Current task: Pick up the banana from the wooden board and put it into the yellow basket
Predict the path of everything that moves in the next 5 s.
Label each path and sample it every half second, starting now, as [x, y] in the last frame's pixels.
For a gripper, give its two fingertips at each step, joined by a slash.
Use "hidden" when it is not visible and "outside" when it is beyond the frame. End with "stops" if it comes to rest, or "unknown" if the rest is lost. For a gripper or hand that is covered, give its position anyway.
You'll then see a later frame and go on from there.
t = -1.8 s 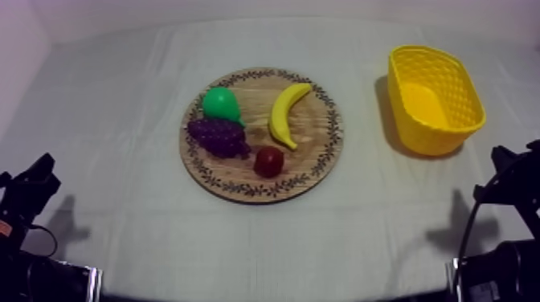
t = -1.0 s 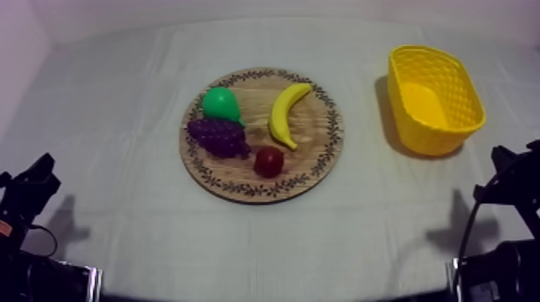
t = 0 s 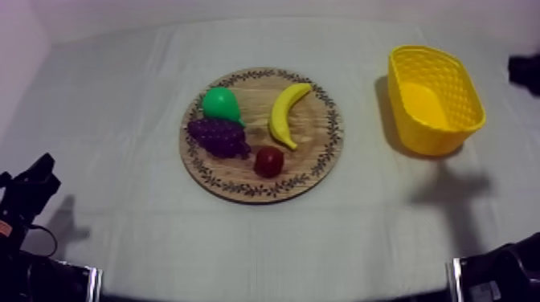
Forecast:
robot's right gripper: [511, 66]/[511, 66] outside [327, 51]/[328, 51] [302, 69]/[303, 69] [294, 77]/[299, 76] [262, 81]/[322, 67] [263, 87]/[318, 74] [260, 100]/[310, 88] [259, 114]/[307, 101] [260, 117]/[305, 104] [279, 113]/[298, 109]

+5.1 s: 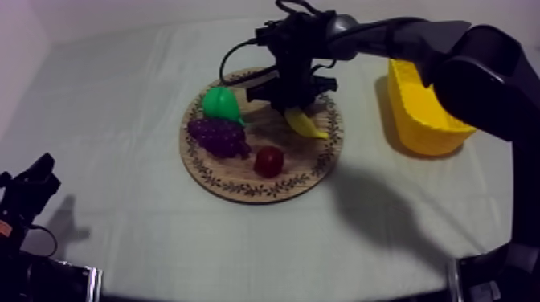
yellow toy banana: [297, 114] [305, 89] [313, 65] [405, 41] [458, 38] [453, 67] [439, 85] [429, 99] [427, 101] [426, 102] [423, 104]
robot's right gripper: [281, 113]/[298, 108] [276, 101]/[294, 96] [290, 62]/[311, 57] [378, 7]/[399, 7] [451, 32]/[469, 33] [434, 62]/[451, 62] [418, 78]/[435, 78] [407, 91]/[434, 90] [407, 89]/[436, 87] [435, 58]/[451, 58] [489, 55]/[492, 56]

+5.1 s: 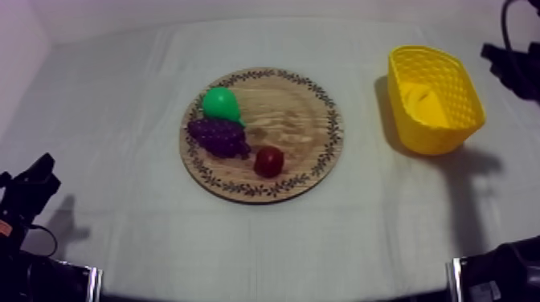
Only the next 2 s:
robot's right gripper: [494, 67]/[495, 68] [487, 140]/[488, 140] [488, 155]/[489, 155] [493, 153]/[494, 153] [493, 153]/[494, 153]

